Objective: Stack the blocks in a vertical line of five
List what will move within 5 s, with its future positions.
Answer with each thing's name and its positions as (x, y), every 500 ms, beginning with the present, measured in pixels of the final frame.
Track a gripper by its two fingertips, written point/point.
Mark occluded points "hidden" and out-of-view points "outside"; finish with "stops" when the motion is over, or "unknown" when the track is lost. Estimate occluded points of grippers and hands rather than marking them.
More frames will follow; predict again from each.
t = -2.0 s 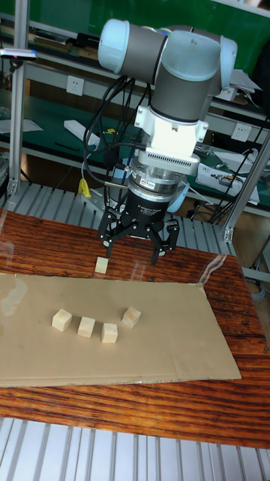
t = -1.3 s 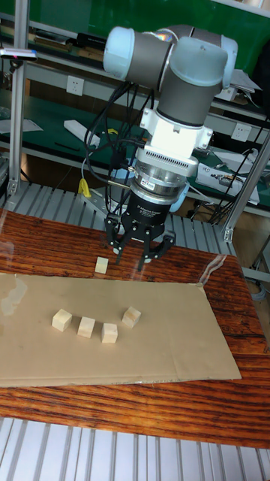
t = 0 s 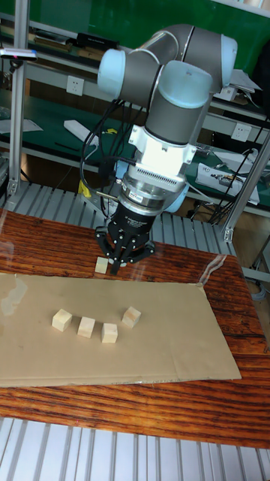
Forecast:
black two-finger gripper: (112, 274)/(115, 275) (119, 287)/(130, 286) (124, 299)/(141, 298) (117, 309)/(136, 307) (111, 319)/(132, 316) (109, 322)/(131, 319) (120, 310)/(143, 303) (120, 314)/(140, 304) (127, 320)/(145, 310) (128, 325)/(146, 314) (126, 327)/(143, 316)

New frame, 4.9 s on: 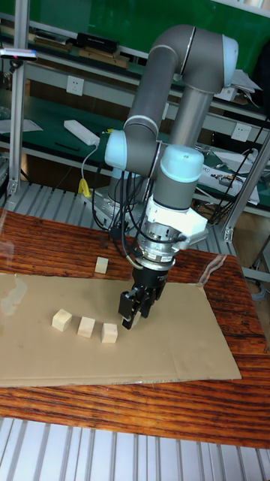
wooden block with brown grain: (132, 318) (127, 313) (122, 308) (119, 309) (116, 314) (114, 318) (113, 321) (113, 322) stops
black two-finger gripper: (127, 328)/(144, 317) (121, 323)/(137, 314) (115, 317)/(131, 312) (111, 317)/(126, 314) (108, 321)/(124, 320) (105, 326)/(122, 326) (103, 328)/(121, 329) (103, 329)/(121, 330) stops

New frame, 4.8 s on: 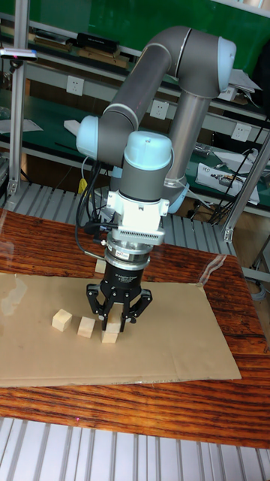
black two-finger gripper: (104, 331)/(122, 332) (103, 331)/(121, 332) (102, 332)/(120, 333) (102, 333)/(120, 334) (102, 333)/(121, 334) (102, 334)/(123, 334) (100, 328)/(125, 328) (96, 312)/(127, 312) (92, 297)/(128, 296) (89, 288)/(127, 287) (87, 281)/(122, 280)

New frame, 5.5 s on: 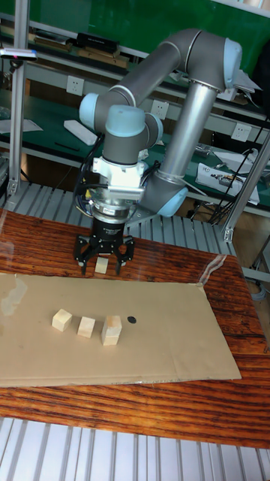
pale yellow wooden block: (102, 265) (102, 265) (103, 265) (105, 268) (107, 271) (110, 275) (111, 281) (113, 286) (112, 291) (110, 296) (109, 300)
black two-finger gripper: (84, 274)/(118, 274) (89, 272)/(114, 272) (95, 269)/(110, 269) (98, 272)/(113, 273) (100, 276)/(115, 277) (102, 280)/(118, 281) (103, 285)/(119, 286) (105, 290)/(121, 291) (103, 295)/(120, 296) (101, 301)/(118, 302) (100, 305)/(118, 306)

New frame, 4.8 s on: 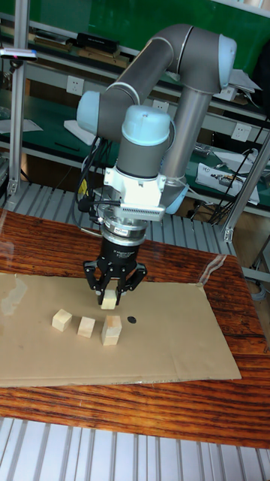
pale yellow wooden block: (109, 299) (110, 300) (112, 302) (112, 305) (112, 309) (114, 311) (115, 313) (116, 315) (116, 316) stops
black two-finger gripper: (100, 305)/(117, 306) (101, 306)/(119, 307) (103, 307)/(120, 308) (103, 310)/(121, 311) (103, 314)/(121, 315) (104, 317)/(122, 317) (106, 319)/(124, 319) (106, 320)/(125, 321) (107, 322)/(125, 323) stops

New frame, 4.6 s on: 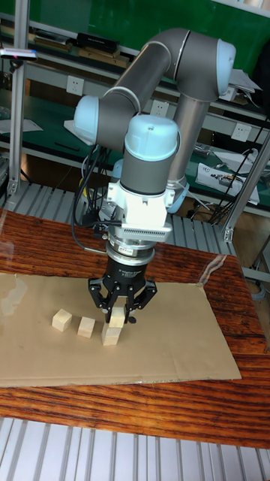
wooden block with brown grain: (113, 326) (113, 326) (113, 326) (113, 326) (113, 326) (113, 327) (113, 327) (114, 328) (114, 329) stops
pinkish wooden block: (110, 336) (110, 336) (110, 336) (110, 336) (110, 336) (110, 336) (111, 337) (111, 338) (112, 339) stops

